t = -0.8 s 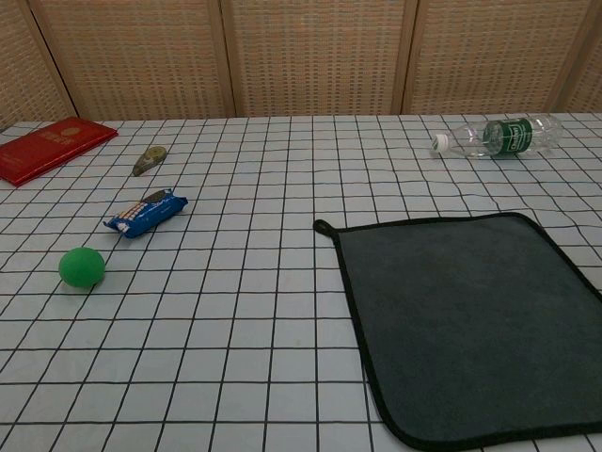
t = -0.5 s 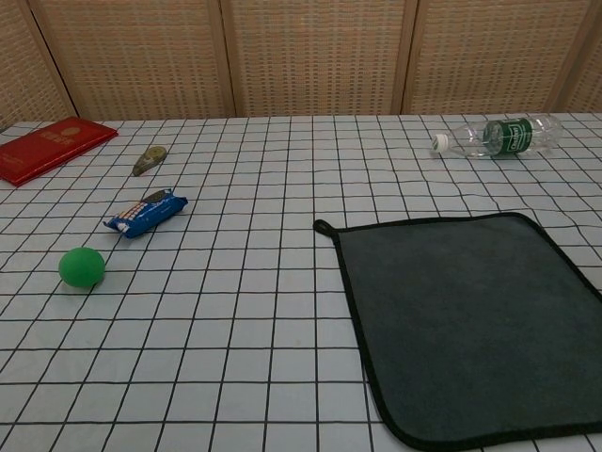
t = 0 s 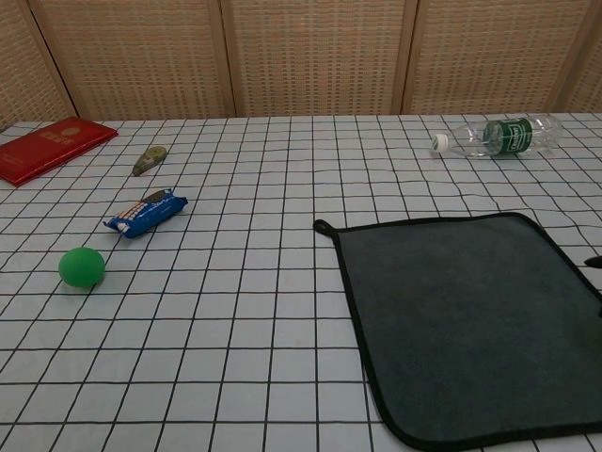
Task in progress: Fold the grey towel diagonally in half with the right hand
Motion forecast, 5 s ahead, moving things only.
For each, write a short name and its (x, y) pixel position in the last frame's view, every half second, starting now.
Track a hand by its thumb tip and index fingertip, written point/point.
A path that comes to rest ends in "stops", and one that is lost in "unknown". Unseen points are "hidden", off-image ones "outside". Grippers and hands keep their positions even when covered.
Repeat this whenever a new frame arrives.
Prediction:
grey and yellow towel: (489, 326) (489, 326) (489, 326) (489, 326) (489, 325) (488, 325) (483, 324) (466, 320) (438, 314) (427, 304) (421, 296)
right robot hand: (600, 344)/(598, 316) (600, 363)/(585, 335) (600, 365)/(593, 338) (600, 360)/(578, 331) (600, 357)/(593, 341) (600, 356)/(600, 347) (600, 343)/(597, 336) (559, 304)/(547, 296) (447, 259)/(439, 252) (394, 242)/(388, 234) (378, 235)/(372, 228)

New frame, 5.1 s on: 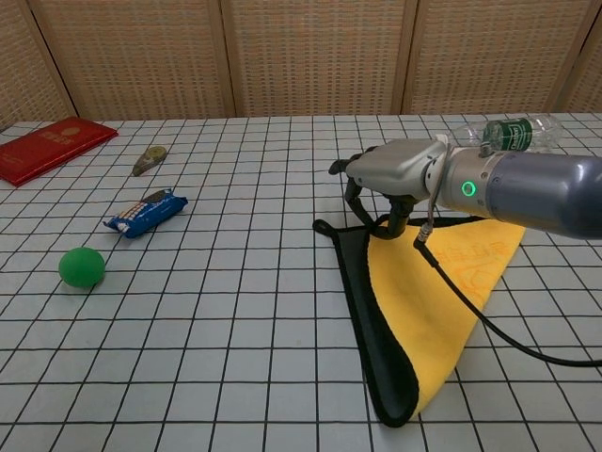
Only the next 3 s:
right robot hand: (376, 234)/(371, 227) (366, 231)/(361, 225) (359, 234)/(349, 223) (360, 228)/(308, 170) (381, 188)/(331, 118) (522, 186)/(458, 87) outside

